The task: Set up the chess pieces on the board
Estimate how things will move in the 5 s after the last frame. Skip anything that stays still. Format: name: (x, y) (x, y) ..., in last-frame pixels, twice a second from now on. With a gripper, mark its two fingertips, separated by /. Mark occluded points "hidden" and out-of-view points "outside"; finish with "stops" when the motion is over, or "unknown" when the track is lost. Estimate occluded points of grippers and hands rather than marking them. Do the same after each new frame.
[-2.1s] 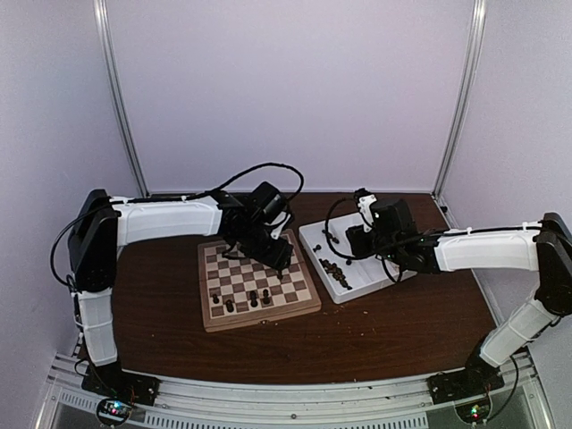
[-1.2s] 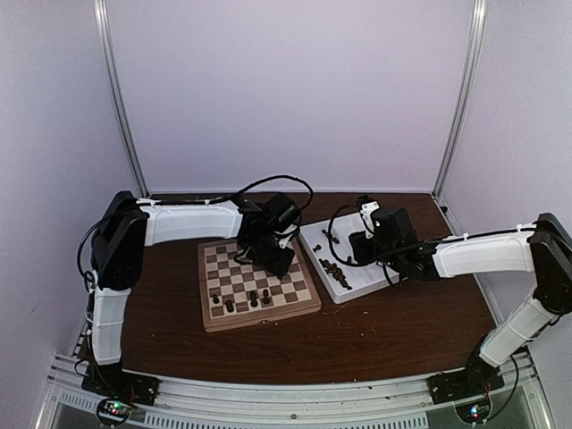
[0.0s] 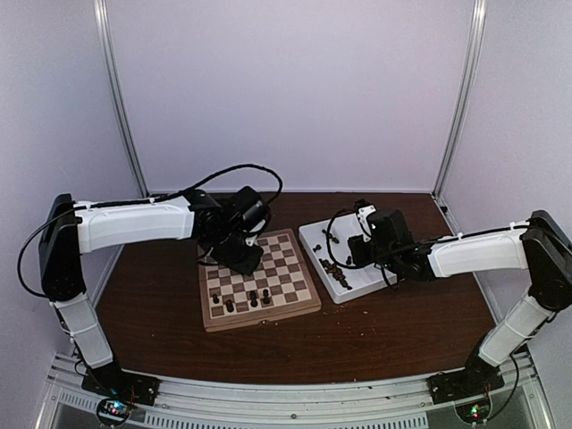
robot's left gripper: (247, 267)/(250, 268) (229, 284)/(233, 286) (229, 287)/(232, 288) (227, 291)/(230, 292) (227, 293)/(230, 294) (225, 292)/(233, 295) (227, 282)/(236, 285) (227, 250)/(238, 254) (222, 239)/(234, 244) stops
robot's right gripper: (349, 242)/(366, 238) (349, 243)/(366, 238) (349, 243)/(366, 238) (349, 243)/(365, 238) (349, 243)/(365, 238) (348, 243)/(365, 238) (348, 243)/(365, 239) (336, 236)/(353, 233) (335, 244)/(348, 242) (331, 256)/(343, 252) (339, 259)/(350, 255)

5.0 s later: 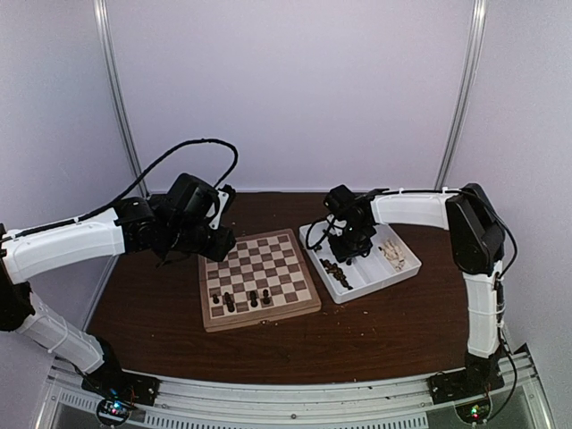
dark chess pawn: (349, 260) (349, 261) (349, 263) (349, 263) (349, 263) (349, 263) (348, 260) (332, 256) (300, 268) (291, 282) (289, 286)
robot's right gripper: (339, 258)/(350, 254) (342, 261)/(352, 258) (347, 260)/(353, 258) (347, 260)/(354, 257) (348, 259)/(353, 257) (348, 260)/(352, 259) (349, 260)/(351, 259) (334, 250)/(336, 249) (295, 265)/(297, 264) (288, 279)/(290, 278) (284, 286)/(291, 280)

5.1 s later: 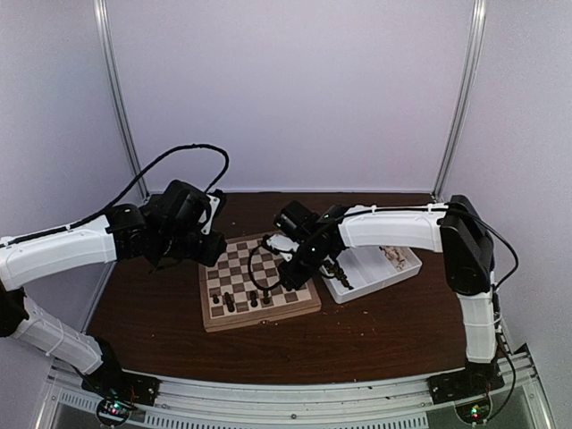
robot's left gripper: (213, 242)/(225, 246) (231, 245)/(245, 251) (271, 252)/(287, 261) (280, 268)/(294, 276) (282, 277)/(295, 284) (283, 280)/(294, 286) (285, 279)/(294, 284) (287, 282)/(290, 284) (286, 277)/(289, 279) (256, 264)/(259, 265) (239, 280)/(242, 282)
robot's right gripper: (284, 285)/(291, 279) (308, 236)/(318, 231) (343, 244)/(373, 236) (356, 236)/(387, 232) stops

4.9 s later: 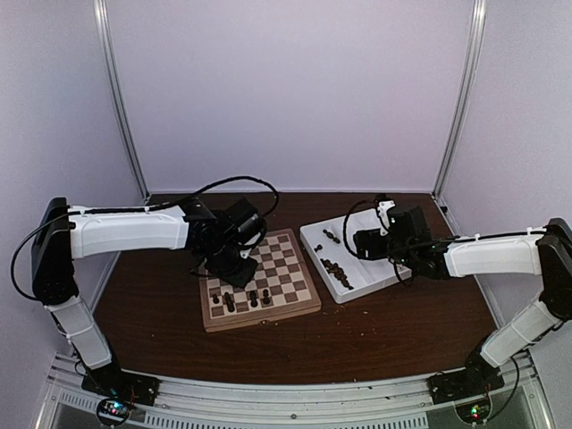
robot's left gripper: (240, 279)/(243, 280) (240, 283)/(243, 284) (241, 287)/(244, 288) (240, 290)/(243, 291) (237, 289)/(245, 292) (233, 273)/(243, 277) (226, 243)/(238, 247) stops
robot's right gripper: (354, 237)/(385, 233) (354, 237)/(385, 233) (354, 237)/(385, 233) (354, 237)/(385, 233) (354, 237)/(385, 233) (355, 237)/(384, 233) (341, 231)/(357, 229) (344, 262)/(355, 260) (345, 277)/(352, 276) (344, 278)/(349, 277) (347, 272)/(350, 272)

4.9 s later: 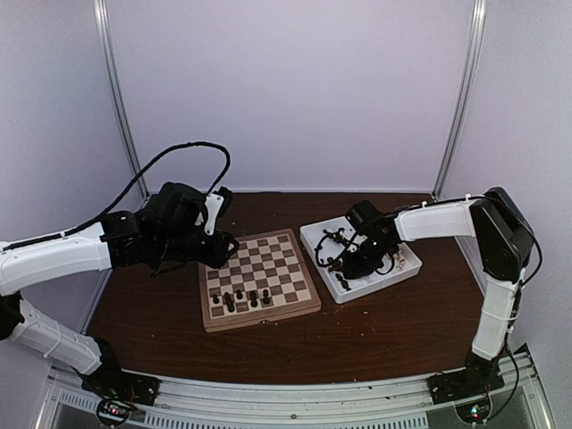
dark chess rook: (345, 273) (347, 260) (341, 252) (331, 243) (326, 241) (324, 238) (285, 243) (229, 258) (206, 294) (208, 307) (214, 306)
robot's left gripper: (225, 241)/(237, 246) (235, 243)/(255, 250) (286, 238)/(304, 239) (315, 230)/(326, 227) (318, 234)/(327, 231) (319, 231)/(322, 230) (297, 225)/(301, 225) (219, 250)/(223, 251) (202, 285)/(205, 287) (206, 299)/(209, 301) (212, 300)/(215, 302)
robot's right gripper: (345, 277)/(348, 276) (348, 257)/(351, 257) (340, 252)/(342, 251) (330, 250)/(331, 249) (328, 250)/(329, 250) (326, 252)/(327, 252) (330, 251)/(332, 251) (343, 245)/(344, 245) (346, 238)/(348, 238) (347, 245)/(349, 244) (346, 246)/(348, 245)

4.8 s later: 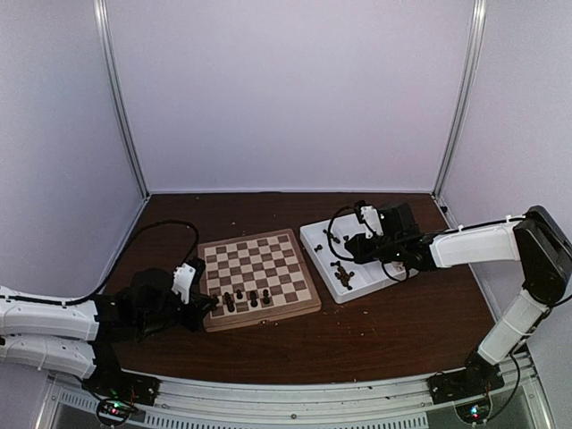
robot's left gripper: (211, 299)/(215, 301) (213, 303)/(217, 306) (213, 304)/(216, 306) (215, 303)/(218, 305) (214, 302)/(218, 305) (215, 302)/(220, 306) (211, 301)/(219, 306) (196, 276)/(211, 285) (218, 256)/(234, 265) (248, 244)/(260, 253) (268, 238)/(276, 255)
robot's right gripper: (346, 246)/(348, 245) (346, 246)/(348, 246) (346, 246)/(348, 246) (346, 246)/(348, 246) (346, 247)/(348, 246) (346, 246)/(348, 246) (346, 246)/(348, 246) (344, 248)/(345, 248) (335, 254)/(337, 254) (321, 257)/(322, 258) (317, 252)/(318, 254)

